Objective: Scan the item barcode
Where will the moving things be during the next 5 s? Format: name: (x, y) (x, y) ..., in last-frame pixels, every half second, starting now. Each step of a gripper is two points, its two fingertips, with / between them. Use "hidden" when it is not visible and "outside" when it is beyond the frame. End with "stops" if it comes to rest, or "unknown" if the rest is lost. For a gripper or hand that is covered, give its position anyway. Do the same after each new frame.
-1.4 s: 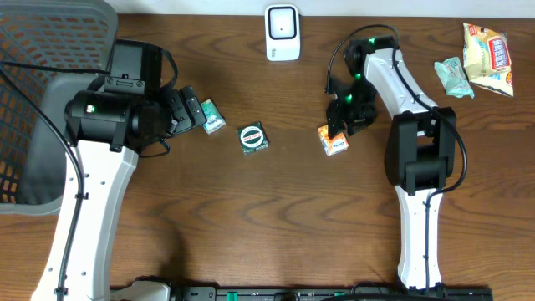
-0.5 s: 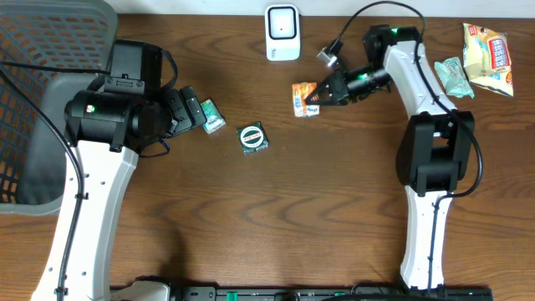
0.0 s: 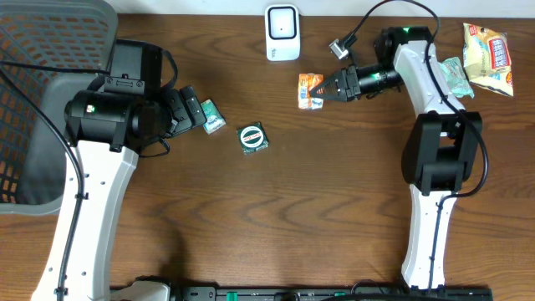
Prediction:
orange tissue pack: (310, 91) (307, 96) (305, 102) (301, 107) (300, 109) (300, 109) (296, 112) (293, 117) (293, 119) (292, 123) (293, 126)
robot's right gripper: (312, 93)/(312, 93) (306, 103)/(306, 103) (306, 104)/(306, 104) (302, 109)/(302, 109) (303, 110)/(303, 110) (303, 110)/(303, 110) (302, 110)/(302, 110) (293, 118)/(293, 118) (296, 121)/(296, 121) (299, 125)/(299, 125) (297, 128)/(297, 128)

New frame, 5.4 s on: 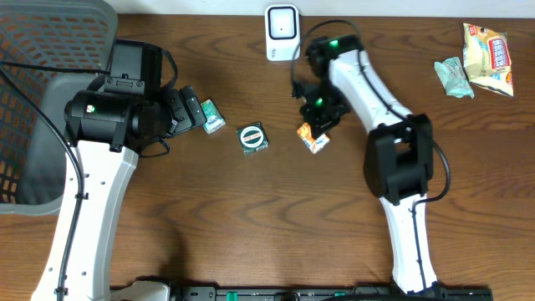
orange tissue pack: (313, 137) (318, 118) hidden hidden hidden hidden hidden hidden hidden hidden (439, 89)
robot's right gripper: (316, 136)/(316, 136) (320, 112)/(320, 112) (310, 36)/(310, 36) outside (289, 22)/(289, 22) outside (454, 47)/(465, 47) (395, 64)/(431, 71) (327, 72)/(357, 77) (272, 90)/(305, 81) (232, 89)/(266, 75)

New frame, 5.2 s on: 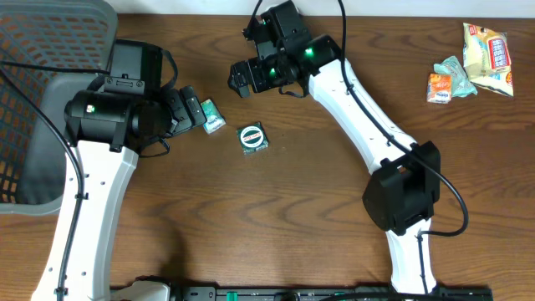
teal tissue pack: (211, 116) (211, 116) (211, 116) (211, 116) (211, 116) (210, 117) (210, 117) (227, 113) (272, 100) (311, 88) (306, 90)
robot's right gripper: (230, 83)/(264, 74) (226, 99)/(259, 90) (228, 104)/(262, 95) (226, 105)/(260, 96) (223, 98)/(257, 88) (216, 92)/(237, 85) (203, 118)/(218, 114) (222, 116)/(222, 116) (273, 85)/(273, 85) (330, 87)/(330, 87) (311, 91)/(311, 91)

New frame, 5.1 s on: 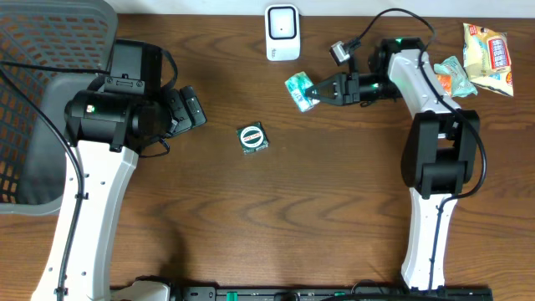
teal tissue pack: (302, 91) (304, 71) (323, 93) (323, 96) (321, 97) (314, 83) (303, 54) (291, 26) (295, 21) hidden hidden
robot's right gripper: (307, 92)/(307, 92) (307, 69)/(307, 69) (326, 95)/(326, 95) (351, 105)/(351, 105) (334, 94)/(334, 94) (324, 100)/(324, 100) (305, 100)/(305, 100) (293, 39)/(293, 39) (299, 4)/(299, 4) (287, 20)/(287, 20) (344, 4)/(344, 4)

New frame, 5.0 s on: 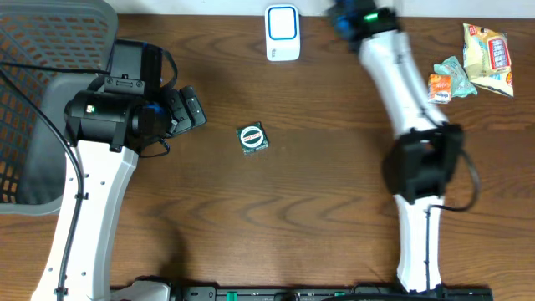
dark green box with round label: (252, 138) (252, 138) (252, 138) (252, 138) (252, 138) (252, 138) (252, 138) (252, 138) (258, 136) (265, 128) (270, 109)
robot's right gripper: (358, 4)/(358, 4) (465, 57)/(469, 58) (437, 58)/(480, 64) (313, 60)/(342, 59) (241, 125)/(275, 112) (231, 144)/(266, 130) (236, 143)/(265, 132) (240, 142)/(265, 131) (244, 143)/(266, 135) (262, 131)/(277, 134) (264, 103)/(272, 118)

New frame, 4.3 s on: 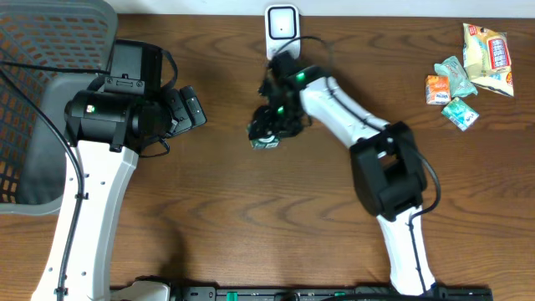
dark green box with round label: (263, 135) (269, 115) (274, 96) (277, 86) (274, 83) (270, 79) hidden hidden hidden hidden hidden
robot's right gripper: (253, 137)/(269, 137) (258, 114)/(268, 124) (275, 86)/(280, 106) (275, 74)/(279, 95) (268, 67)/(275, 85) (273, 69)/(290, 71) (276, 7)/(298, 5) (273, 6)/(294, 6) (283, 13)/(302, 13) (396, 8)/(417, 15) (446, 52)/(483, 70)

